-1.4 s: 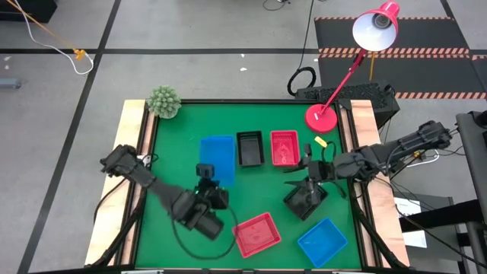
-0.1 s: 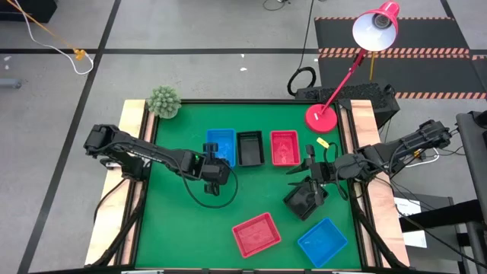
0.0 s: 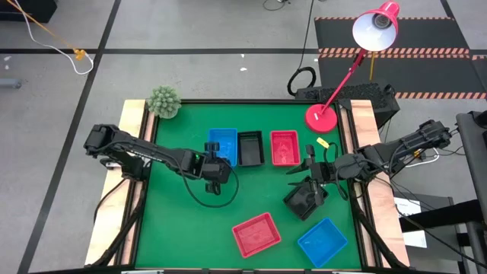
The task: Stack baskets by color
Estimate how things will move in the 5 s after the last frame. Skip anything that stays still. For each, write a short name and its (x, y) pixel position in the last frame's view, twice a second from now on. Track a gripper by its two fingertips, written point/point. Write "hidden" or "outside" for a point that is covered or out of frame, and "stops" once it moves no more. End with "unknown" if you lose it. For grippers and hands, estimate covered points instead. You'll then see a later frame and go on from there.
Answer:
red basket: (256, 234) (256, 234) (256, 234) (256, 234) (256, 234) (256, 234) (256, 234) (255, 234) (251, 221) (246, 208) (254, 179)
robot's left gripper: (224, 165)/(224, 165) (222, 164)/(222, 164) (222, 164)/(222, 164) (224, 163)/(225, 172) (212, 199)/(213, 205) (208, 202)/(208, 208) (209, 200)/(209, 206) (209, 200)/(209, 206) (209, 200)/(209, 206) (209, 200)/(209, 206) (206, 187)/(207, 193)
robot's right gripper: (288, 181)/(286, 172) (288, 182)/(287, 173) (288, 182)/(287, 173) (287, 183)/(286, 174) (283, 227)/(279, 220) (283, 248)/(278, 242) (281, 237)/(275, 234) (276, 235)/(271, 235) (267, 235)/(267, 235) (258, 225)/(258, 225) (260, 198)/(260, 198)

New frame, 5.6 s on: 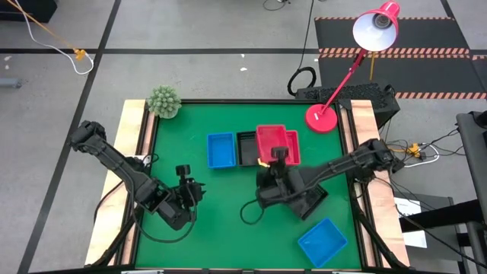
red basket: (272, 145) (282, 135) (283, 140) (283, 143) (284, 144) (284, 145) stops
robot's left gripper: (206, 185)/(206, 191) (205, 185)/(206, 190) (207, 179)/(208, 185) (208, 176)/(209, 182) (208, 176)/(209, 182) (208, 176)/(209, 182) (208, 176)/(209, 182) (213, 181)/(214, 187) (215, 182)/(216, 188) (217, 177)/(218, 183) (223, 179)/(224, 185)
robot's right gripper: (268, 161)/(269, 161) (274, 151)/(274, 151) (278, 152)/(278, 152) (276, 156)/(276, 156) (277, 156)/(277, 156) (276, 158)/(276, 157) (275, 167)/(276, 158) (286, 201)/(287, 191) (296, 218)/(298, 208) (296, 217)/(297, 208) (299, 215)/(299, 213)

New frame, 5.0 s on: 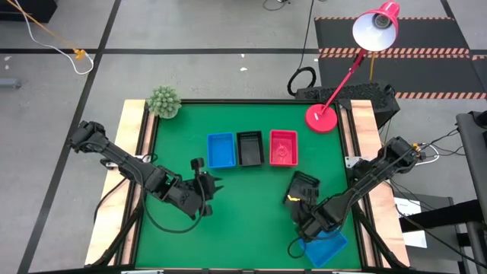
black basket: (301, 191) (285, 185) (268, 179) (260, 169) (255, 162) (255, 163) (254, 165) (253, 162) (252, 156) (252, 151) (253, 146)
robot's left gripper: (223, 179)/(224, 185) (228, 188)/(228, 194) (238, 197)/(237, 212) (255, 191)/(256, 206) (256, 177)/(258, 191) (253, 183)/(254, 187) (250, 182)/(251, 188) (251, 185)/(251, 185) (249, 179)/(249, 180) (248, 167)/(248, 167) (250, 160)/(250, 161)
robot's right gripper: (299, 215)/(299, 213) (296, 220)/(296, 220) (277, 205)/(277, 205) (266, 180)/(266, 180) (265, 180)/(265, 180) (262, 182)/(262, 181) (259, 182)/(259, 182) (259, 185)/(258, 183) (267, 193)/(266, 182) (284, 213)/(283, 200) (289, 210)/(288, 198)

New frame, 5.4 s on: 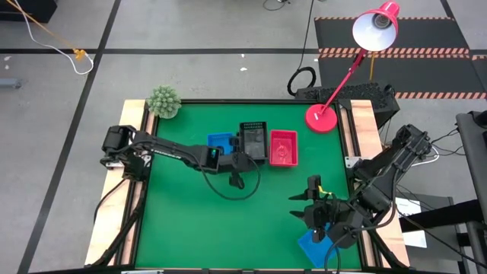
robot's left gripper: (250, 158)/(250, 159) (249, 160)/(249, 160) (246, 160)/(246, 161) (248, 160)/(248, 160) (247, 162)/(247, 162) (246, 161)/(246, 162) (245, 159)/(245, 161) (245, 160)/(245, 162) (248, 159)/(248, 168) (254, 169)/(253, 179) (254, 171)/(253, 182)
robot's right gripper: (290, 211)/(289, 199) (290, 211)/(289, 199) (290, 211)/(289, 199) (289, 212)/(288, 200) (289, 212)/(288, 200) (289, 212)/(288, 200) (288, 213)/(287, 201) (288, 213)/(287, 201) (292, 229)/(291, 217) (327, 266)/(323, 254) (330, 269)/(327, 260)

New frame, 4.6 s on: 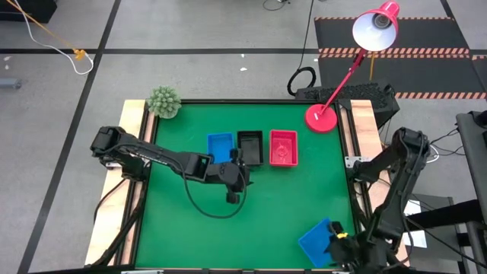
blue basket: (323, 242) (323, 242) (323, 241) (317, 235) (304, 221) (290, 206) (279, 197) (271, 198) (268, 196) (261, 190) (247, 175)
robot's left gripper: (254, 171)/(254, 181) (254, 172)/(253, 182) (255, 171)/(254, 182) (258, 176)/(257, 186) (258, 177)/(256, 187) (256, 188)/(253, 198) (257, 201)/(252, 215) (257, 205)/(252, 215) (256, 205)/(253, 211) (254, 206)/(253, 207) (249, 194)/(248, 194)
robot's right gripper: (330, 268)/(325, 256) (329, 268)/(326, 260) (329, 262)/(328, 259) (320, 255)/(320, 255) (304, 241)/(304, 240) (290, 219)/(290, 219) (284, 210)/(284, 210) (279, 212)/(279, 212) (275, 210)/(275, 210) (273, 210)/(273, 208) (272, 210)/(270, 199)

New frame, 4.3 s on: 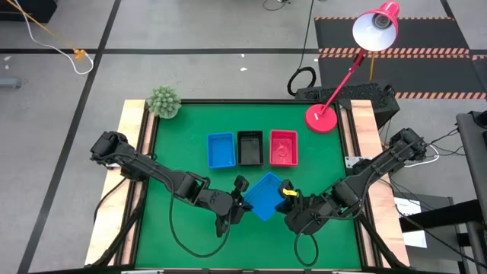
blue basket: (266, 196) (253, 181) (239, 167) (225, 152) (220, 147) stops
robot's left gripper: (254, 207)/(254, 207) (253, 200)/(253, 201) (237, 183)/(237, 183) (225, 170)/(225, 170) (220, 162)/(220, 162) (220, 161)/(220, 162) (221, 158)/(221, 161) (221, 156)/(222, 165) (226, 162)/(226, 168) (220, 172)/(220, 172) (222, 173)/(222, 174)
robot's right gripper: (275, 210)/(275, 210) (270, 216)/(267, 209) (284, 212)/(282, 199) (291, 219)/(289, 207) (291, 219)/(289, 207) (291, 219)/(288, 207) (291, 219)/(288, 207) (291, 219)/(288, 207) (291, 219)/(288, 207) (290, 214)/(289, 210) (294, 196)/(294, 196)

